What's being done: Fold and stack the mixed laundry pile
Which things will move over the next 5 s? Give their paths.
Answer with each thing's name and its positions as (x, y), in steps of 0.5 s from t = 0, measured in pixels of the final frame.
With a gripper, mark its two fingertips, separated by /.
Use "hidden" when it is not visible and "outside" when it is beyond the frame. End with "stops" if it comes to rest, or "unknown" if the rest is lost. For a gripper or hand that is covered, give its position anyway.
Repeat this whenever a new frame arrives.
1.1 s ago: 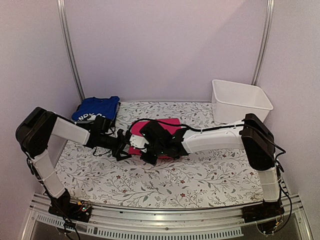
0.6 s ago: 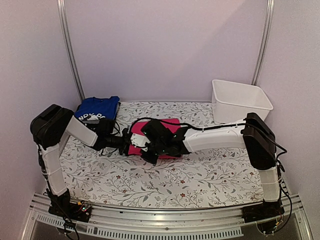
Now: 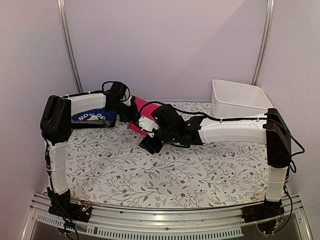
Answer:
folded pink garment: (147, 118) (130, 111) (120, 105) (118, 100) (111, 96) (101, 103) (93, 107) (92, 109) (92, 111) stops
robot's left gripper: (140, 120)/(141, 119) (117, 107)/(119, 107) (112, 98)/(114, 98) (111, 87)/(112, 87) (103, 86)/(104, 86) (85, 99)/(86, 99) (74, 104)/(81, 105) (65, 79)/(80, 76) (76, 104)/(89, 99) (68, 107)/(82, 101) (67, 113)/(79, 104)
robot's right gripper: (141, 145)/(149, 133) (158, 131)/(174, 119) (160, 131)/(175, 119) (160, 133)/(175, 120) (160, 132)/(174, 119) (160, 134)/(175, 120) (161, 135)/(175, 122) (165, 131)/(179, 119) (167, 132)/(181, 122) (169, 132)/(183, 122) (169, 132)/(183, 122)

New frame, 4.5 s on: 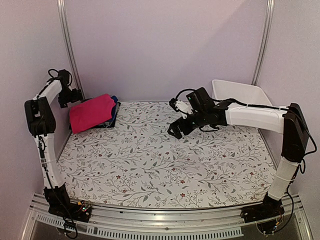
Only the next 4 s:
folded pink garment: (91, 113) (92, 113) (92, 110) (92, 107) (92, 109) stops
robot's left gripper: (67, 106)/(81, 101) (68, 114)/(80, 104) (78, 107)/(79, 107) (83, 92)/(84, 91) (70, 94)/(83, 92) (80, 93)/(93, 90) (78, 103)/(90, 99) (80, 68)/(94, 65) (106, 110)/(121, 107)
robot's right gripper: (169, 132)/(183, 122) (169, 131)/(184, 122) (170, 131)/(184, 122) (170, 131)/(184, 122) (170, 131)/(184, 122) (169, 131)/(183, 122) (171, 132)/(185, 123) (186, 108)/(201, 105) (202, 108)/(217, 108)

